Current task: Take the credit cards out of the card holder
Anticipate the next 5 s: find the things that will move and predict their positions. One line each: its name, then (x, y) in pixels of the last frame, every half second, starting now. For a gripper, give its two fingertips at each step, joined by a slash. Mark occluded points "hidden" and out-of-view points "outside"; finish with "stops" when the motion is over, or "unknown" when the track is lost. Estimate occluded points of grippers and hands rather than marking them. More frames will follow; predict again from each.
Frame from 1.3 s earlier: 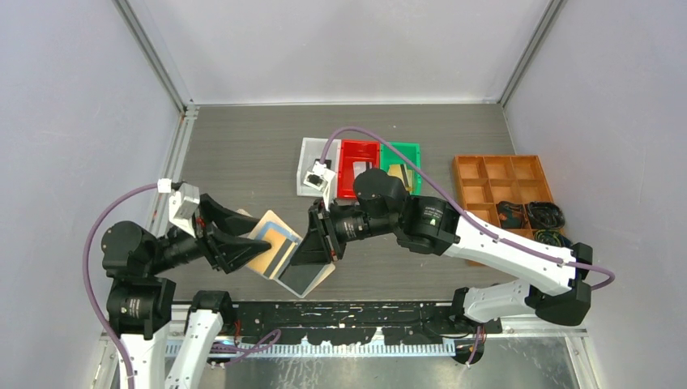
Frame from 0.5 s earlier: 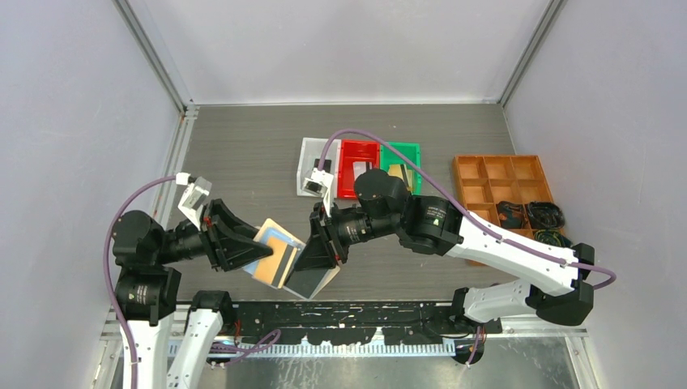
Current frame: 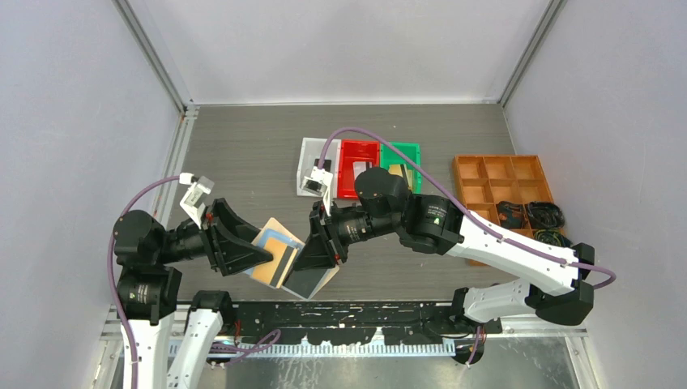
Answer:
beige card holder with blue sleeves: (290, 259) (289, 250) (289, 241) (286, 224) (270, 204) stops
gold credit card: (273, 261) (273, 252) (274, 243) (275, 226) (268, 207) stops
black credit card: (309, 275) (308, 264) (307, 253) (304, 232) (289, 208) (296, 207) stops
robot's left gripper: (273, 238)/(273, 252) (273, 247)/(273, 251) (272, 250)/(272, 252) (271, 215)/(272, 216) (265, 199)/(266, 199) stops
robot's right gripper: (295, 264)/(296, 260) (295, 265)/(296, 260) (293, 263)/(295, 259) (309, 212)/(322, 201) (293, 205)/(301, 203) (284, 206)/(287, 207) (283, 208)/(286, 209) (285, 210)/(288, 210) (282, 210)/(285, 210) (281, 210)/(283, 210) (277, 208)/(278, 209)

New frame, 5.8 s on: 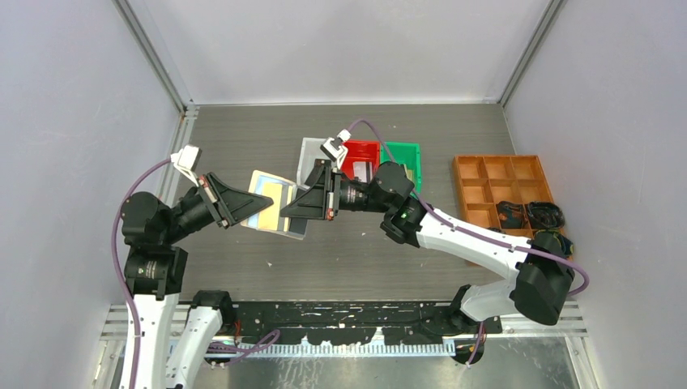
beige card holder with blue sleeves: (275, 204) (273, 206) (272, 206) (271, 205) (270, 204) (270, 203) (267, 198) stops
gold credit card: (274, 207) (277, 209) (280, 210) (281, 209) (282, 208) (285, 207) (298, 206) (331, 194) (379, 183) (399, 181) (401, 179)
black credit card: (299, 213) (297, 214) (298, 216) (295, 215) (295, 214) (295, 214) hidden hidden (285, 204) (287, 206) (289, 207)
robot's right gripper: (282, 211)/(282, 211) (282, 212)/(282, 212) (286, 213)/(286, 213) (289, 215)/(289, 215) (292, 208)/(291, 209) (295, 208)/(295, 209) (307, 206)/(307, 206) (334, 204)/(334, 204) (387, 185)/(388, 185) (411, 172)/(411, 173) (397, 177)/(398, 177)

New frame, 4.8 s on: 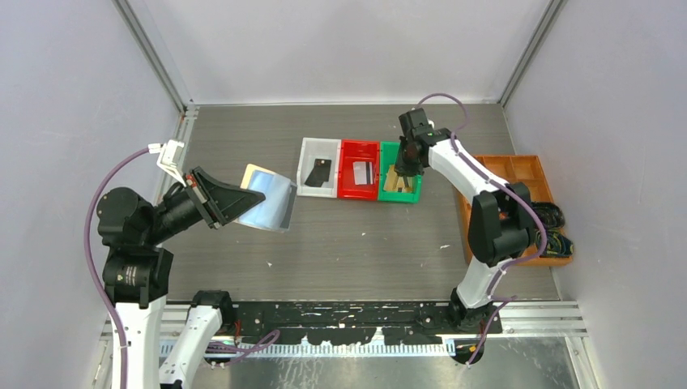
beige card holder with blue sleeves: (266, 199) (266, 199) (267, 199) (269, 201) (273, 208) (273, 212) (274, 213) (280, 207) (283, 198) (275, 195) (264, 199)
black credit card: (289, 207) (289, 207) (290, 208) (292, 211) (296, 220) (297, 226) (296, 229) (297, 225) (296, 218) (286, 217) (275, 221)
robot's left gripper: (263, 191)/(263, 192) (262, 192)/(263, 193) (262, 192)/(263, 193) (265, 194)/(265, 194) (268, 199)/(268, 200) (269, 202)/(269, 202) (270, 202)/(269, 202) (266, 189)/(267, 193) (245, 199)/(255, 210) (260, 211)/(264, 216) (255, 204)/(257, 206)
robot's right gripper: (400, 175)/(401, 175) (398, 174)/(399, 174) (396, 172)/(411, 176) (364, 139)/(382, 143) (320, 209)/(321, 185) (292, 225)/(291, 193) (280, 213)/(277, 200) (278, 207)/(278, 204) (285, 191)/(287, 189) (277, 186)/(278, 185) (268, 192)/(269, 190)

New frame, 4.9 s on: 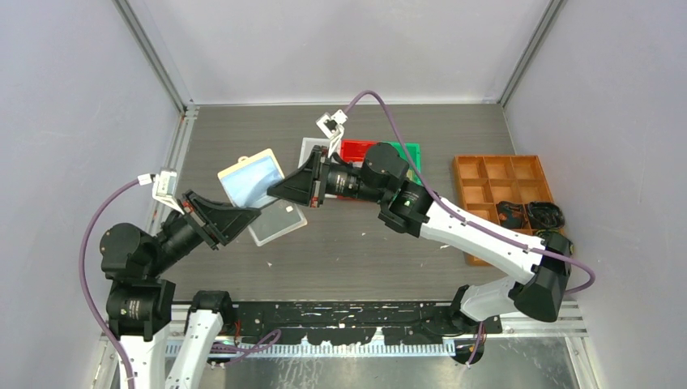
beige card holder with blue sleeves: (263, 198) (271, 207) (278, 214) (276, 194) (274, 191) (276, 204) (280, 216) (281, 217) (280, 210) (279, 206) (280, 204)
black credit card: (275, 220) (274, 230) (278, 236) (270, 216) (264, 210) (265, 220) (266, 230) (265, 230) (264, 220) (264, 213) (265, 209)
robot's left gripper: (255, 204)/(258, 206) (263, 211)/(264, 213) (267, 220)/(270, 229) (267, 221)/(271, 228) (263, 210)/(265, 211) (266, 223)/(267, 225) (265, 233)/(267, 236) (266, 230)/(270, 240) (269, 224)/(271, 229) (269, 210)/(270, 215) (270, 208)/(270, 210)
robot's right gripper: (268, 191)/(269, 190) (266, 206)/(270, 198) (273, 207)/(274, 206) (271, 186)/(272, 186) (274, 190)/(279, 185) (288, 205)/(297, 185) (286, 208)/(289, 201) (282, 213)/(283, 211) (292, 202)/(292, 201) (294, 198)/(295, 197) (298, 198)/(300, 193)

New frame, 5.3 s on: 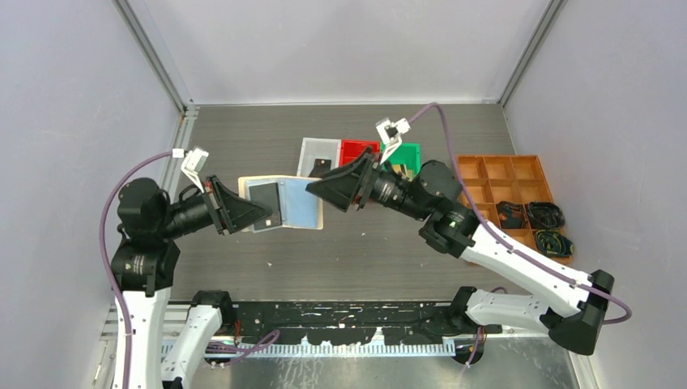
beige card holder with blue sleeves: (280, 203) (283, 223) (286, 231) (291, 237) (295, 233) (291, 220) (286, 209) (285, 205) (284, 199) stops
black credit card: (265, 206) (267, 225) (267, 233) (270, 238) (274, 231) (274, 217) (274, 207) (274, 204) (273, 195) stops
robot's left gripper: (269, 206)/(271, 207) (269, 227)/(270, 229) (270, 239)/(271, 242) (272, 236)/(274, 242) (275, 228)/(275, 231) (273, 216)/(275, 216) (272, 206)/(273, 206) (272, 204)/(274, 204) (272, 195)/(274, 194) (275, 191)/(275, 190) (277, 197)/(277, 196)
robot's right gripper: (308, 184)/(315, 176) (294, 194)/(305, 172) (278, 226)/(281, 210) (275, 225)/(275, 222) (281, 220)/(281, 216) (300, 179)/(309, 169) (298, 201)/(303, 202) (283, 206)/(286, 209) (282, 198)/(282, 200) (282, 196)/(282, 197) (286, 201)/(286, 201)

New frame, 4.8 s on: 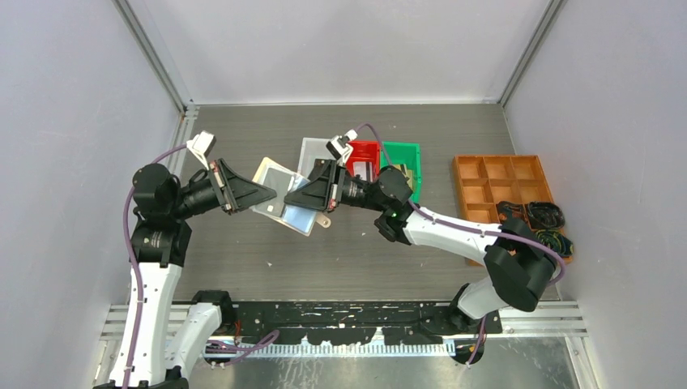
beige card holder with blue sleeves: (284, 197) (288, 202) (289, 204) (290, 205) (289, 205) (283, 201) (280, 199) (281, 201) (278, 201) (274, 203) (280, 213)
black credit card: (274, 192) (277, 198) (280, 200) (283, 203) (287, 202) (285, 202) (288, 203) (294, 205) (314, 192) (344, 162) (337, 158)
robot's left gripper: (276, 194)/(276, 193) (278, 199)/(278, 198) (279, 201)/(278, 200) (279, 202)/(279, 201) (279, 201)/(279, 200) (277, 201)/(277, 200) (275, 202)/(275, 202) (273, 204)/(274, 204) (270, 201)/(272, 201) (261, 203)/(264, 204) (268, 216)/(270, 218)
robot's right gripper: (284, 199)/(284, 199) (289, 203)/(289, 203) (291, 205)/(291, 205) (294, 207)/(294, 207) (299, 207)/(299, 207) (295, 203)/(294, 205) (293, 202)/(291, 204) (293, 203)/(293, 204) (305, 203)/(305, 203) (352, 155)/(352, 155) (329, 163)/(330, 163)

